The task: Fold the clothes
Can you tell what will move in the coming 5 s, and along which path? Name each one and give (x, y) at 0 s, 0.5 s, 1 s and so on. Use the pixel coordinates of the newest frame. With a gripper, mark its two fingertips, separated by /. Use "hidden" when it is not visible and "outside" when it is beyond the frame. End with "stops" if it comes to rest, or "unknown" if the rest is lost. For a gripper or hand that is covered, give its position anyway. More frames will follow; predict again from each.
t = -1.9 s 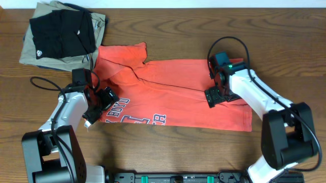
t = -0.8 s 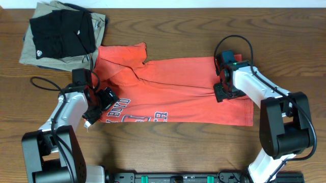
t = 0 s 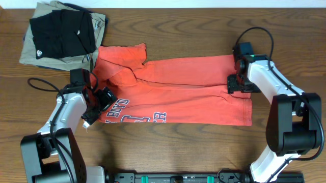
red printed T-shirt: (166, 88) (166, 88) (166, 88) (166, 88) (171, 91) (185, 98) (187, 99) stops
robot's left gripper: (98, 115)/(114, 99) (92, 110)/(110, 94) (89, 118)/(108, 101) (98, 122)/(115, 110) (96, 122)/(115, 109) (95, 107)/(114, 95) (98, 48)/(121, 42) (110, 52)/(130, 49) (117, 57)/(134, 55) (127, 55)/(132, 55) (129, 51)/(129, 51)
robot's right gripper: (234, 90)/(252, 90) (248, 88)/(270, 92) (238, 80)/(260, 88) (225, 104)/(225, 104) (234, 110)/(234, 110) (264, 120)/(264, 120) (251, 97)/(273, 110) (237, 92)/(260, 102) (237, 91)/(260, 101) (243, 76)/(266, 86) (266, 48)/(288, 58)

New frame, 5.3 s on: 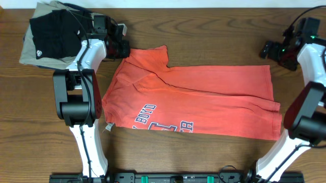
red printed T-shirt: (188, 98) (188, 98) (188, 98) (188, 97) (187, 95) (187, 95) (187, 99) (186, 104) (186, 108) (185, 110) (183, 110)
robot's left gripper: (128, 51)/(129, 51) (128, 51)/(129, 51) (128, 51)/(129, 51) (129, 51)/(129, 51) (128, 39)/(128, 39) (126, 57)/(127, 57) (116, 71)/(117, 71) (105, 82)/(106, 81) (106, 95)/(106, 95) (105, 102)/(106, 102) (96, 106)/(110, 104)
robot's right gripper: (260, 55)/(280, 64) (257, 65)/(274, 72) (264, 68)/(269, 70) (266, 70)/(266, 70) (267, 71)/(267, 71) (264, 76)/(264, 76) (266, 82)/(266, 82) (274, 86)/(274, 86) (278, 93)/(278, 93) (277, 101)/(278, 101) (262, 109)/(276, 117)

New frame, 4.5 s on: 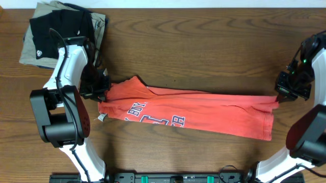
red printed T-shirt: (185, 110) (183, 110) (182, 110) (182, 110) (182, 110) (178, 109) (174, 108) (171, 107) (171, 107) (183, 106) (184, 106)
robot's left gripper: (105, 102)/(106, 102) (96, 106)/(110, 104) (98, 86)/(113, 84) (122, 83)/(127, 83) (120, 96)/(124, 95) (108, 102)/(111, 101) (92, 102)/(96, 100) (89, 95)/(104, 85) (93, 94)/(108, 85) (92, 97)/(110, 86) (92, 97)/(110, 86)
robot's right gripper: (277, 101)/(278, 101) (262, 109)/(276, 117) (257, 104)/(277, 115) (251, 100)/(251, 100) (235, 109)/(235, 109) (234, 102)/(236, 103) (239, 90)/(253, 95) (249, 92)/(270, 104) (239, 100)/(250, 106) (258, 101)/(258, 101) (257, 97)/(257, 97)

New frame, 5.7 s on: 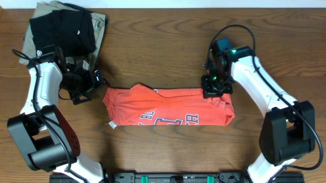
robot's right gripper: (205, 97)/(205, 97) (192, 101)/(194, 101) (181, 105)/(204, 107) (199, 110)/(206, 109) (182, 118)/(194, 115) (180, 118)/(190, 117) (186, 119)/(187, 118) (181, 116)/(181, 116) (171, 119)/(186, 117) (198, 99)/(209, 99) (207, 94)/(211, 94)

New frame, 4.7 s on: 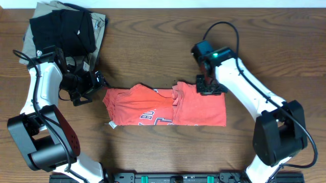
red printed T-shirt: (167, 105) (167, 105) (167, 105) (167, 105) (167, 105) (168, 105) (165, 105) (167, 104) (177, 105) (181, 106) (181, 106)
robot's left gripper: (93, 99)/(110, 87) (93, 99)/(110, 87) (92, 95)/(110, 84) (91, 95)/(107, 84) (101, 105)/(115, 94) (120, 108)/(130, 101) (117, 105)/(118, 105) (127, 91)/(128, 91) (169, 96)/(170, 96) (189, 103)/(190, 104) (190, 105)/(204, 108)
robot's right gripper: (207, 93)/(212, 93) (206, 92)/(210, 92) (218, 70)/(243, 72) (252, 69)/(278, 77) (257, 72)/(283, 81) stops

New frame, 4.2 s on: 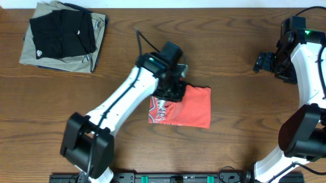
robot's left gripper: (180, 100)/(181, 100) (190, 103)/(196, 104) (191, 105)/(205, 108) (197, 96)/(198, 96) (207, 90)/(208, 90) (199, 87)/(201, 87) (170, 85)/(171, 85) (163, 83)/(165, 83) (173, 84)/(175, 84) (182, 101)/(183, 102) (174, 87)/(187, 91)

